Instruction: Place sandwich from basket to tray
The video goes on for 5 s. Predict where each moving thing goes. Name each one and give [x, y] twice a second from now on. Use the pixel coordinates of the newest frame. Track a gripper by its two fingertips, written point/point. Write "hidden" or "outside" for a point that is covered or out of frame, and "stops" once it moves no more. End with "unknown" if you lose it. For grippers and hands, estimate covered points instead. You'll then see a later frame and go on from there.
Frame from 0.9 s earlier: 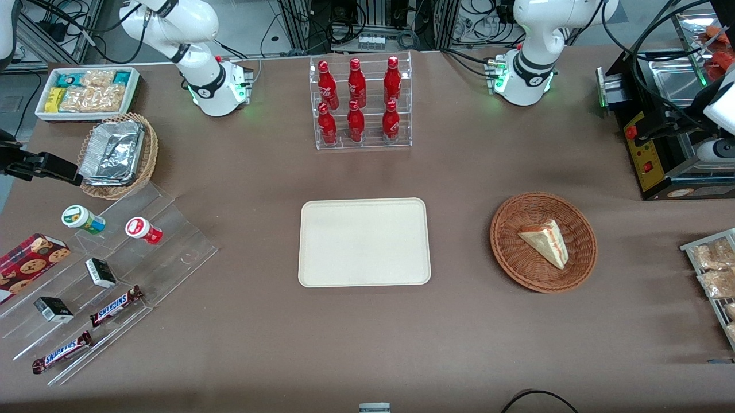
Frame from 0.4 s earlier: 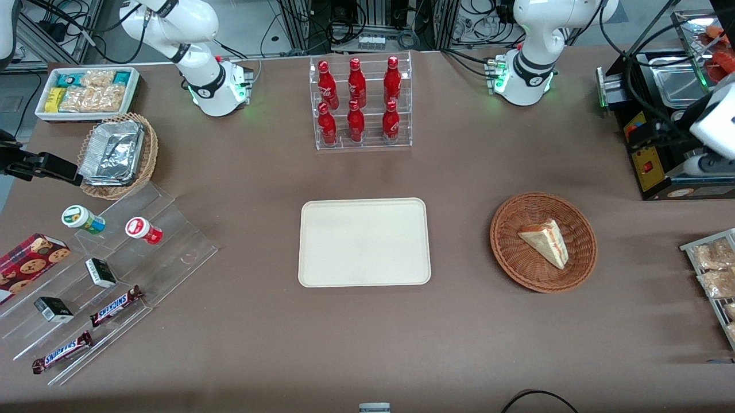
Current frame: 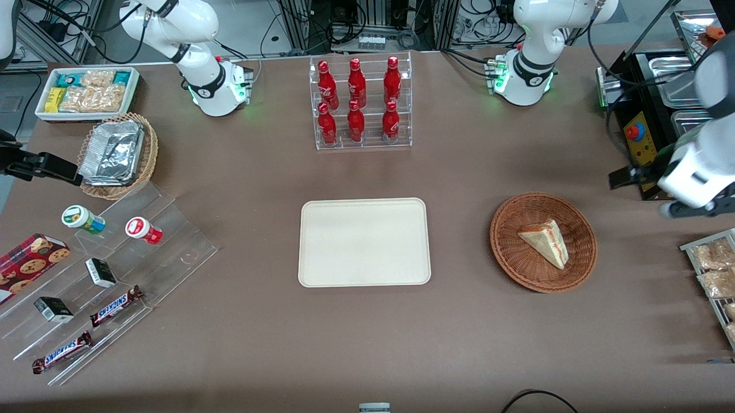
triangular sandwich: [547, 242] [547, 242] [547, 242] [547, 242] [547, 242] [549, 243] [548, 239] [496, 235] [423, 233] [374, 237] [364, 236]
gripper: [612, 185]/[655, 180] [578, 215]/[607, 199] [553, 226]/[576, 206] [535, 235]/[556, 215] [541, 241]/[560, 221] [542, 239]/[551, 227] [546, 232]/[552, 226] [495, 219]/[500, 216] [416, 214]/[422, 213] [374, 223]/[379, 223] [361, 225]/[368, 225]

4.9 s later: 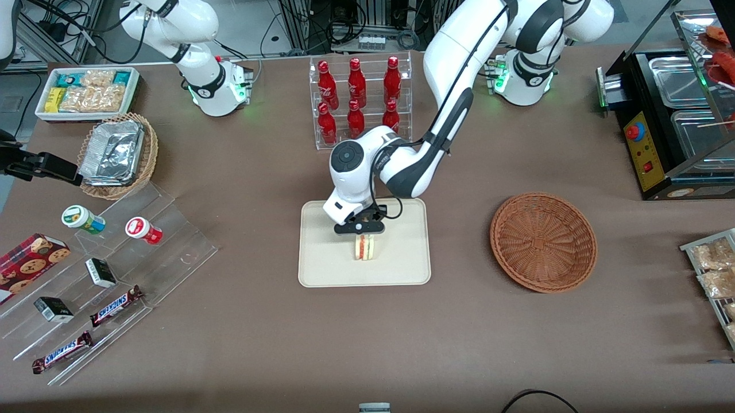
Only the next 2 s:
gripper: [363, 225]/[369, 225] [353, 226]/[374, 225] [382, 220]/[417, 211] [466, 186]/[508, 173] [571, 162]/[620, 154]

